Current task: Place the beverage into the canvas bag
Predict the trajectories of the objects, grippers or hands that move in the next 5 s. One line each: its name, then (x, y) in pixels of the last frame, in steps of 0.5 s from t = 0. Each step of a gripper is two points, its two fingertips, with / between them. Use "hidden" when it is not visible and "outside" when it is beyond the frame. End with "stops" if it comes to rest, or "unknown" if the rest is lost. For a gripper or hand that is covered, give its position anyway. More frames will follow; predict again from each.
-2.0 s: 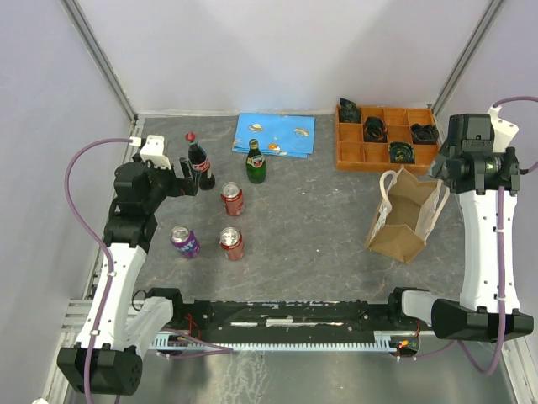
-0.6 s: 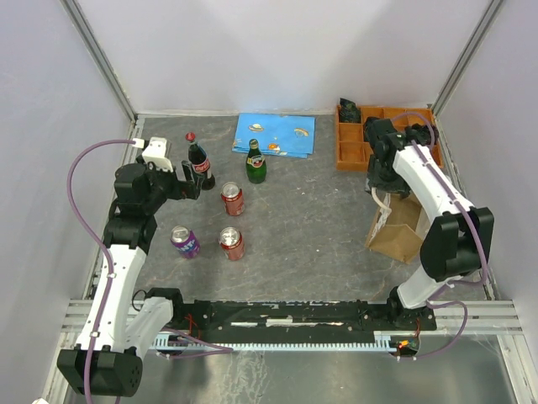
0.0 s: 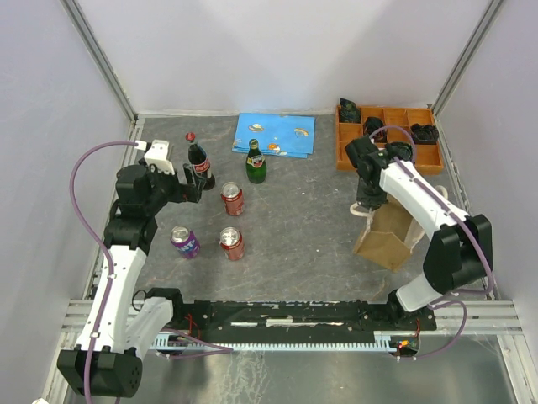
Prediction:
brown canvas bag: (395, 226) (353, 232) (320, 221) (306, 219) stops
robot's left gripper: (176, 174)/(204, 179) (179, 177)/(206, 182) (177, 178)/(205, 183) (177, 181)/(205, 186) (178, 182)/(206, 188) (179, 179)/(206, 183) (208, 193)/(232, 202) (214, 178)/(237, 187) (217, 183)/(239, 192) (219, 189)/(240, 199) (222, 192)/(238, 200)
robot's right gripper: (372, 209)/(373, 209) (331, 220)/(331, 220) (292, 216)/(292, 216) (285, 212)/(285, 212) (267, 210)/(292, 205) (275, 183)/(308, 179) (314, 174)/(349, 175) (331, 182)/(365, 185) (336, 188)/(371, 192) (339, 191)/(374, 195) (341, 191)/(376, 196)

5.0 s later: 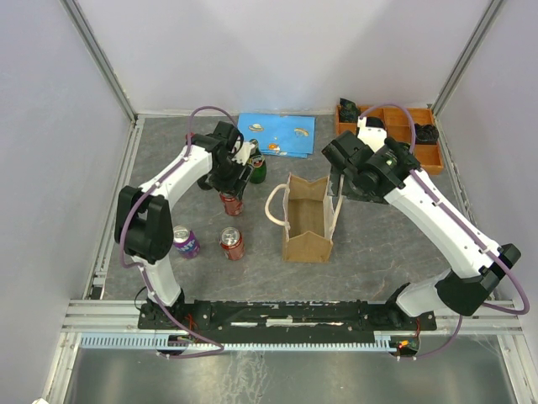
red soda can: (231, 199) (236, 155) (269, 169) (297, 190) (313, 205) stops
robot's left gripper: (222, 191)/(239, 200) (227, 145)/(245, 156) (286, 171)/(298, 189) (303, 187)/(313, 206) (304, 194)/(314, 211) (306, 196)/(317, 212) (307, 193)/(318, 209) (309, 192)/(322, 209) (309, 181)/(325, 202) (284, 161)/(303, 181) (213, 209)/(225, 235)
robot's right gripper: (341, 191)/(375, 196) (342, 190)/(376, 195) (349, 185)/(384, 193) (368, 183)/(404, 196) (381, 188)/(418, 202) (384, 189)/(421, 204) (388, 190)/(424, 206) stops

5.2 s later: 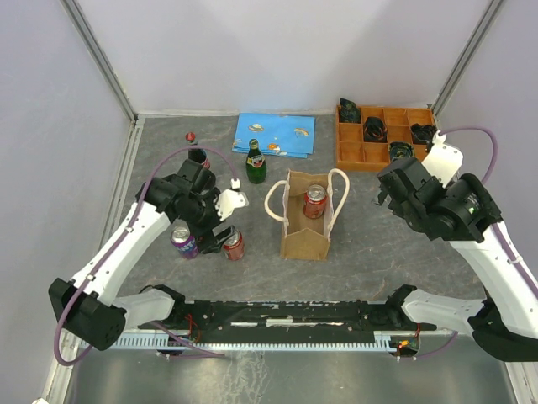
red soda can: (231, 243) (231, 243) (232, 243) (233, 243) (227, 197) (253, 177) (300, 189) (302, 202) (296, 207) (294, 210) (292, 211)
robot's left gripper: (210, 224)/(220, 250) (219, 222)/(227, 247) (225, 225)/(232, 249) (229, 234)/(234, 249) (220, 198)/(229, 215) (237, 128)/(250, 144) (290, 180)/(296, 198) (296, 190)/(302, 207) (289, 197)/(295, 214) stops
robot's right gripper: (385, 193)/(421, 208) (385, 194)/(421, 210) (382, 194)/(418, 209) (381, 194)/(417, 209) (382, 194)/(418, 209) (381, 195)/(416, 209) (384, 197)/(419, 213) (384, 198)/(420, 213) (386, 201)/(421, 216) (388, 202)/(424, 218) (389, 202)/(425, 218)

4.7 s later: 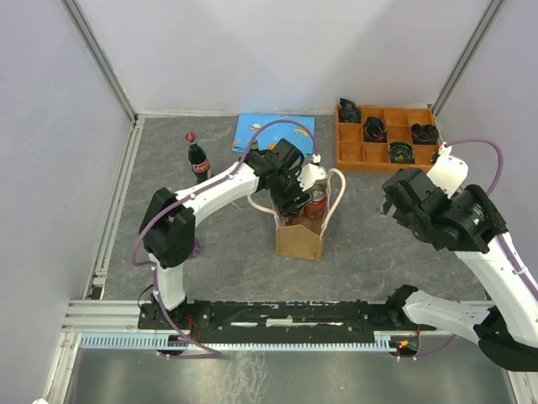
purple soda can: (185, 242) (185, 242) (185, 242) (185, 242) (185, 242) (185, 242) (185, 242) (184, 241) (189, 223) (219, 175) (275, 177)
robot's left gripper: (289, 199)/(296, 216) (290, 200)/(297, 216) (292, 195)/(301, 217) (292, 186)/(303, 208) (242, 138)/(265, 156) (173, 202)/(199, 209) (169, 236)/(192, 248) (170, 232)/(190, 244) (175, 232)/(191, 242) (190, 159)/(207, 171) (276, 166)/(287, 182)
robot's right gripper: (389, 202)/(425, 218) (389, 202)/(425, 218) (389, 202)/(425, 218) (388, 202)/(424, 218) (386, 201)/(422, 217) (379, 200)/(415, 214) (379, 204)/(414, 218) stops

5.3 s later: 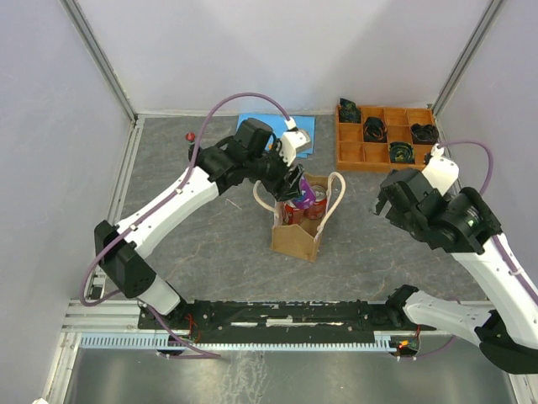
purple soda can: (301, 192) (308, 211) (309, 219) hidden hidden hidden hidden hidden (311, 221) stops
robot's left gripper: (290, 179)/(302, 195) (300, 196)/(309, 214) (306, 205)/(314, 223) (305, 208)/(314, 226) (306, 208)/(315, 227) (307, 208)/(315, 227) (309, 198)/(321, 224) (302, 184)/(317, 211) (203, 116)/(233, 125) (183, 144)/(212, 147) (183, 141)/(210, 143)
robot's right gripper: (379, 203)/(414, 218) (381, 204)/(415, 220) (381, 205)/(415, 220) (384, 207)/(419, 223) (383, 206)/(417, 222) (381, 205)/(416, 221) (380, 205)/(414, 220) (378, 205)/(412, 220) (371, 201)/(405, 215) stops

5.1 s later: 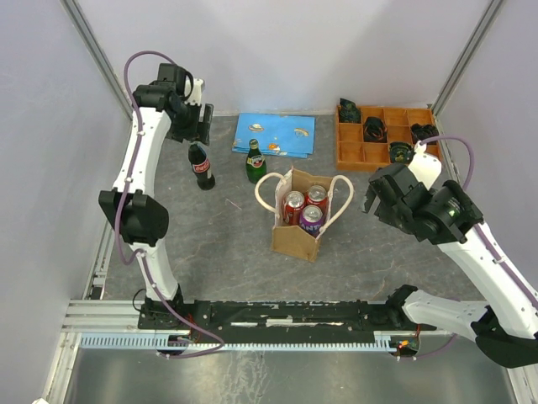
cola bottle with red cap: (200, 163) (200, 163) (200, 163) (200, 163) (200, 163) (200, 163) (201, 164) (205, 151) (227, 134) (263, 145) (293, 162)
robot's left gripper: (184, 141)/(208, 144) (185, 145)/(209, 149) (181, 152)/(209, 156) (183, 135)/(210, 135) (184, 134)/(209, 133) (187, 138)/(208, 137) (192, 142)/(204, 141) (199, 133)/(212, 134) (216, 103)/(229, 106) (277, 115)/(287, 123) (303, 133)/(311, 142)
robot's right gripper: (368, 202)/(402, 216) (368, 206)/(402, 220) (363, 207)/(397, 220) (360, 208)/(393, 220) (359, 208)/(392, 221) (357, 209)/(390, 222) (356, 209)/(389, 222) (353, 207)/(386, 220) (352, 207)/(385, 220) (355, 211)/(387, 224) (357, 212)/(389, 226)

